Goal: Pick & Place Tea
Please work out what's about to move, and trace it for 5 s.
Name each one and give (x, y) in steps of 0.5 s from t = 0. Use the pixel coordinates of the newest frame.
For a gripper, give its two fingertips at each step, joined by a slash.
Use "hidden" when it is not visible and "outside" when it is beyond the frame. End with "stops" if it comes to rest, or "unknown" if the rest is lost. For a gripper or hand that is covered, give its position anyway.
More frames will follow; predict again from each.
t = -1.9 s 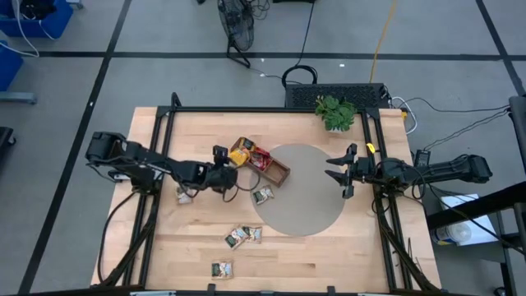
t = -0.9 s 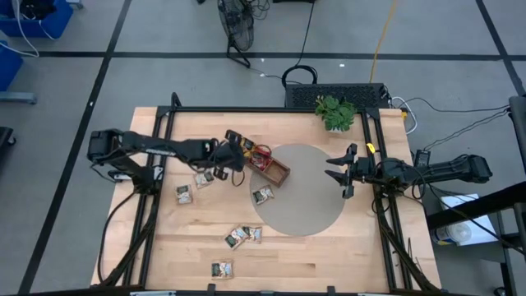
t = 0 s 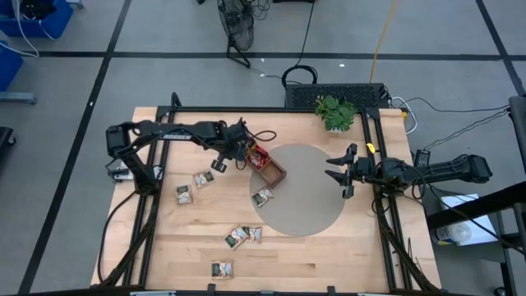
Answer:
robot's left gripper: (235, 153)/(235, 153) (235, 143)/(235, 143) (240, 140)/(240, 140) (237, 135)/(237, 135) (236, 129)/(236, 129) (236, 133)/(236, 133) (233, 127)/(233, 127) (236, 137)/(236, 137) (232, 140)/(232, 140) stops

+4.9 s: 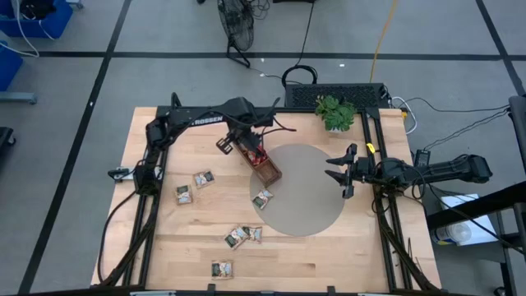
yellow tea packet: (244, 144) (244, 144) (245, 143) (245, 143) (245, 142) (245, 142) (244, 144) (243, 146) (242, 150) (240, 153) (240, 155)
robot's left gripper: (236, 140)/(236, 140) (235, 143)/(235, 143) (241, 142)/(239, 144) (242, 132)/(237, 139) (249, 131)/(246, 139) (246, 120)/(246, 121) (248, 131)/(248, 132) (232, 148)/(232, 148) (244, 141)/(243, 141) (232, 142)/(232, 142) (227, 157)/(227, 157)

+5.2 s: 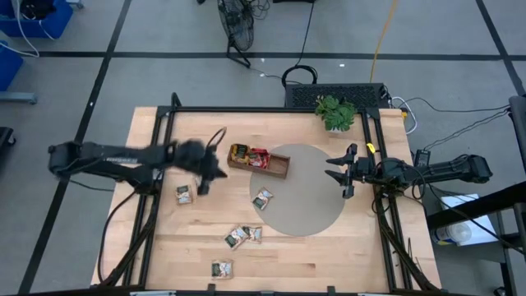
white and green tea packet: (204, 178) (204, 178) (204, 178) (204, 178) (206, 183) (209, 182) (246, 177) (276, 167) (282, 158) stops
robot's left gripper: (228, 176)/(228, 176) (222, 185)/(222, 186) (207, 172)/(210, 181) (198, 168)/(203, 174) (198, 181)/(203, 186) (200, 181)/(201, 181) (249, 166)/(249, 166) (273, 159)/(273, 159) (279, 152)/(279, 152) stops

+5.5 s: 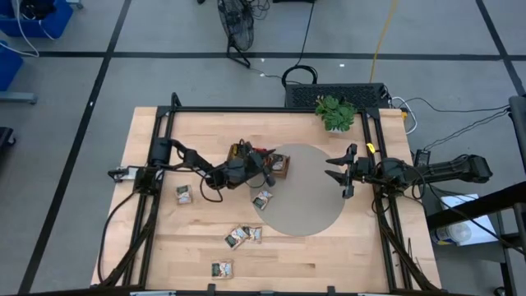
robot's left gripper: (277, 150)/(281, 156) (276, 147)/(280, 154) (284, 161)/(284, 161) (262, 164)/(262, 164) (216, 170)/(216, 170) stops
robot's right gripper: (325, 170)/(326, 161) (325, 170)/(326, 161) (325, 170)/(326, 161) (325, 170)/(326, 161) (328, 166)/(329, 158) (331, 159)/(332, 152) (275, 132)/(275, 132) (273, 156)/(273, 156) (279, 170)/(279, 170) (279, 169)/(279, 169) (280, 158)/(280, 158)

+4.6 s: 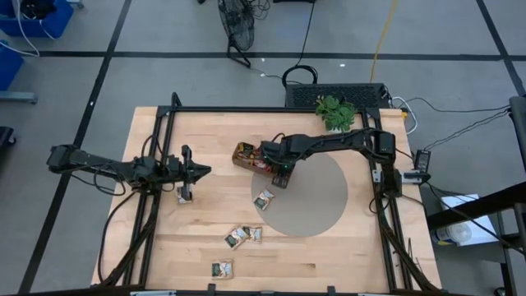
wooden compartment box: (263, 162) (264, 161) (264, 161) (264, 161) (264, 161) (264, 160) (265, 156) (265, 156) (266, 155) (268, 151) (268, 150)
white and green tea packet: hidden hidden (283, 158) (283, 158) (283, 158) (283, 157) (284, 154) (284, 154) (285, 152) (287, 149) (287, 148)
white and green tea packet: (264, 199) (264, 199) (264, 199) (264, 199) (264, 199) (264, 200) (269, 197) (269, 197) (269, 196) (269, 194) (270, 186)
robot's right gripper: (279, 168)/(279, 168) (280, 157)/(280, 157) (269, 170)/(269, 170) (265, 206)/(262, 199) (262, 209)/(260, 201) (262, 208)/(260, 201) (262, 202)/(262, 202) (257, 199)/(257, 199) (262, 206)/(261, 194) (262, 198)/(262, 197) (249, 201)/(249, 201)

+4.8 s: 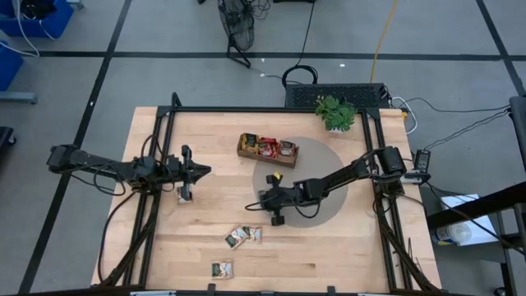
white and green tea packet: (268, 193) (274, 175) (278, 162) (281, 157) (283, 151) stops
robot's right gripper: (257, 200)/(257, 200) (253, 184)/(253, 184) (272, 160)/(272, 160) (284, 158)/(284, 158) (282, 147)/(282, 147) (281, 142)/(281, 142) (281, 143)/(283, 139) (285, 137)/(289, 129) (284, 148)/(286, 140) (285, 150)/(286, 142) (286, 153)/(287, 146)

